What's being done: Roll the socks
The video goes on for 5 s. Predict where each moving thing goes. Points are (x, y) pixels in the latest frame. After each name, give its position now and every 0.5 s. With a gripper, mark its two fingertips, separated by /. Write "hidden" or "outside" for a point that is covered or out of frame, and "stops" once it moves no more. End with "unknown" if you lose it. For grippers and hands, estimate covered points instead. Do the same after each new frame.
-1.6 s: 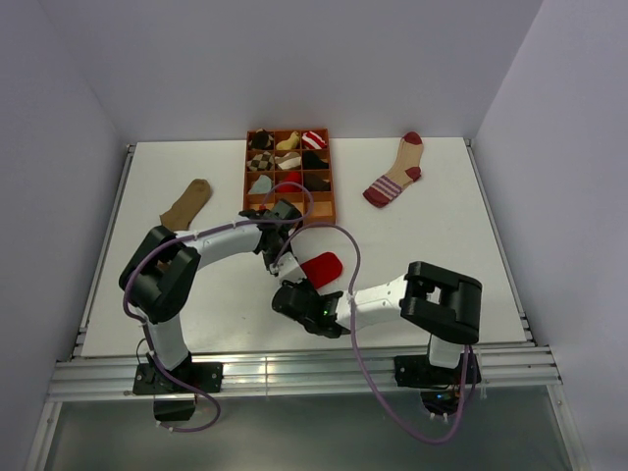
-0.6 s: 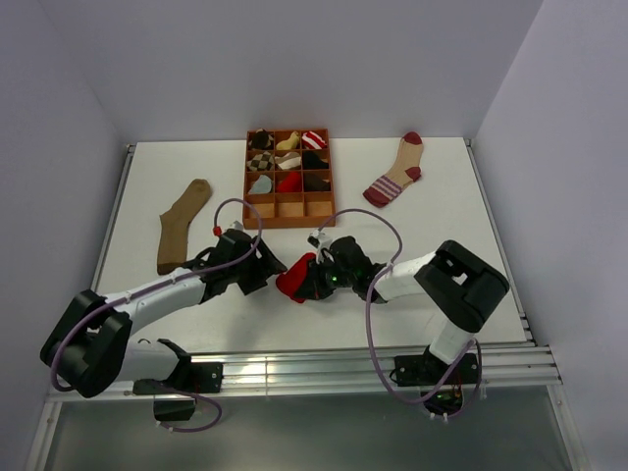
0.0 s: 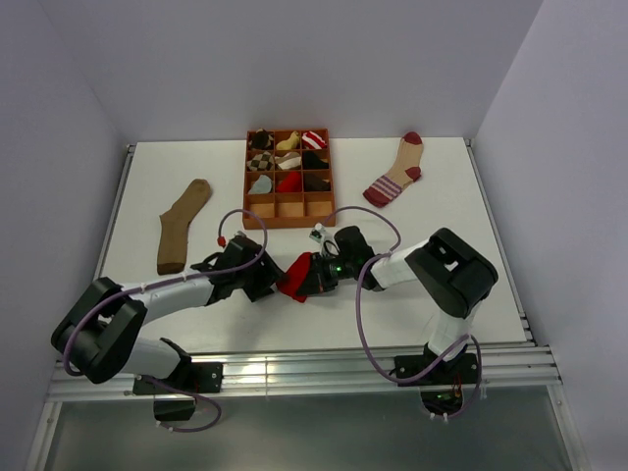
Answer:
robot's left gripper: (272, 290)/(287, 277) (281, 283)/(285, 280) (286, 275)/(289, 274) (284, 275)/(287, 274) (284, 276)/(287, 275) (278, 278)/(289, 274) (269, 262)/(286, 251) (277, 276)/(293, 264) (283, 279)/(296, 270) (288, 276)/(293, 272) (287, 274)/(293, 272)
robot's right gripper: (298, 293)/(298, 293) (297, 292)/(297, 292) (301, 280)/(312, 275) (289, 290)/(304, 278) (282, 296)/(295, 285) (294, 290)/(294, 290) (304, 287)/(304, 287) (302, 285)/(302, 285) (301, 285)/(301, 285) (304, 283)/(310, 282) (297, 282)/(311, 276)

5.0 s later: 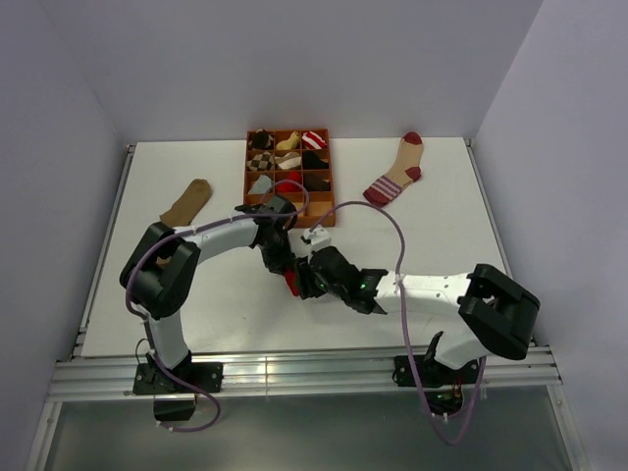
robot's left gripper: (287, 274)/(293, 272) (287, 275)/(293, 273) (279, 275)/(296, 271) (262, 265)/(281, 254) (269, 280)/(285, 267) (280, 283)/(291, 273) (284, 274)/(291, 270) (282, 271)/(292, 268) (280, 273)/(290, 271) (269, 259)/(290, 253) (256, 276)/(274, 264)
robot's right gripper: (295, 282)/(309, 275) (285, 292)/(300, 283) (298, 287)/(300, 286) (299, 288)/(301, 287) (296, 291)/(297, 290) (296, 290)/(297, 290) (300, 282)/(311, 278) (288, 286)/(302, 274) (289, 289)/(294, 284) (295, 285)/(295, 285) (295, 285)/(296, 284)

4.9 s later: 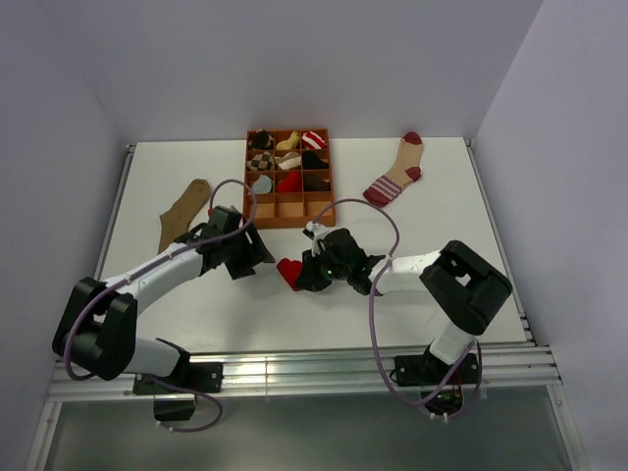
red sock: (291, 274) (289, 277) (286, 278) (281, 273) (278, 271) (278, 271) (278, 270) (277, 273) (276, 277) stops
robot's left gripper: (255, 271)/(273, 260) (269, 275)/(282, 264) (274, 273)/(281, 268) (272, 269)/(280, 267) (271, 270)/(280, 268) (266, 270)/(284, 266) (247, 257)/(266, 245) (258, 279)/(273, 264) (266, 273)/(277, 260) (269, 273)/(280, 260) (276, 268)/(278, 267)
robot's right gripper: (296, 284)/(296, 284) (291, 289)/(292, 288) (294, 284)/(299, 282) (282, 277)/(296, 267) (276, 290)/(289, 278) (282, 283)/(287, 279) (283, 280)/(287, 277) (281, 281)/(285, 279) stops

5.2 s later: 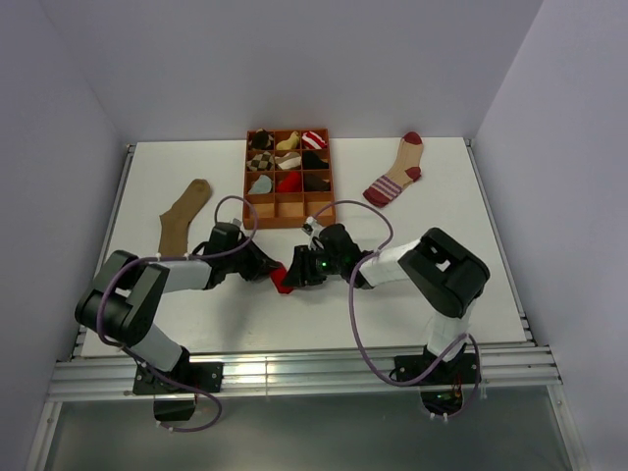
red sock: (281, 279) (266, 237) (256, 196) (258, 197) (261, 201) (263, 205) (262, 206) (261, 208) (260, 210) stops
robot's left gripper: (277, 269)/(279, 267) (261, 238)/(264, 236) (247, 186)/(249, 184) (246, 188)/(249, 186) (255, 193)/(258, 191) (254, 196)/(257, 194) (252, 197)/(255, 195) (251, 202)/(254, 200) (257, 206)/(260, 205) (254, 209)/(266, 202) (248, 212)/(262, 204)
robot's right gripper: (282, 284)/(291, 283) (302, 250)/(322, 246) (367, 207)/(399, 212) (375, 212)/(409, 217) (375, 215)/(409, 219) (373, 218)/(407, 222) (373, 218)/(406, 222) (372, 221)/(406, 225) (369, 223)/(402, 226) stops

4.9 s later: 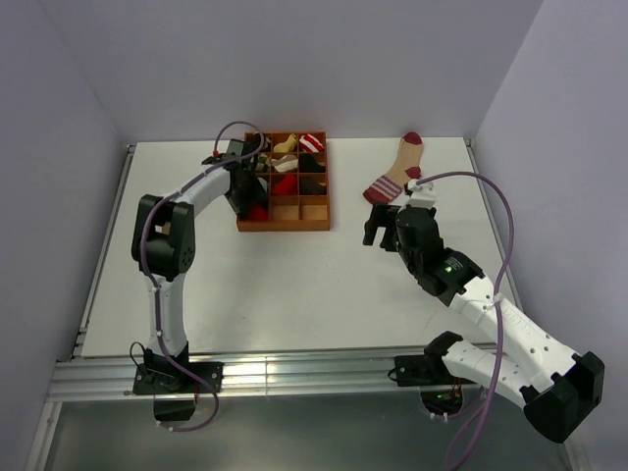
tan sock with maroon stripes: (397, 173) (397, 173) (397, 173) (397, 173) (397, 173) (397, 173) (393, 177) (375, 202) (350, 236) (347, 241) (344, 244)
robot's left gripper: (249, 212)/(263, 204) (244, 204)/(255, 198) (249, 212)/(254, 208) (240, 203)/(256, 194) (177, 164)/(205, 150) (161, 224)/(194, 208) (160, 239)/(192, 222) (163, 244)/(194, 228) (179, 249)/(209, 234) (194, 255)/(222, 241) (201, 258)/(227, 243)
robot's right gripper: (368, 223)/(400, 226) (367, 224)/(399, 227) (366, 225)/(398, 228) (364, 219)/(396, 223) (383, 182)/(409, 195) (385, 179)/(396, 186) (377, 197)/(384, 201) (360, 232)/(367, 235) (333, 270)/(341, 273) (330, 271)/(337, 272) (301, 277)/(317, 274)

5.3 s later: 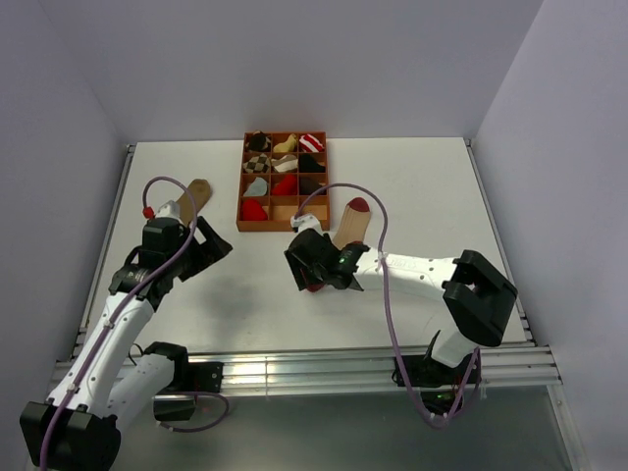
tan sock with maroon stripes: (341, 245) (339, 245) (339, 245) (338, 244) (330, 251) (321, 259) (317, 263) (322, 262) (324, 261) (326, 260) (329, 259)
robot's left gripper: (205, 262)/(230, 246) (207, 263)/(232, 248) (208, 263)/(233, 248) (208, 265)/(233, 249) (210, 266)/(235, 251) (224, 283)/(246, 267) (239, 287)/(260, 273) (250, 293)/(270, 281) (270, 291)/(285, 283) (284, 285)/(288, 282) (286, 282)/(289, 281)
robot's right gripper: (300, 277)/(321, 267) (306, 288)/(321, 276) (310, 292)/(320, 280) (310, 285)/(311, 284) (295, 290)/(295, 290) (281, 302)/(281, 302) (282, 295)/(282, 295) (292, 295)/(292, 295) (293, 294)/(293, 294) (295, 293)/(296, 293) (288, 285)/(298, 281)

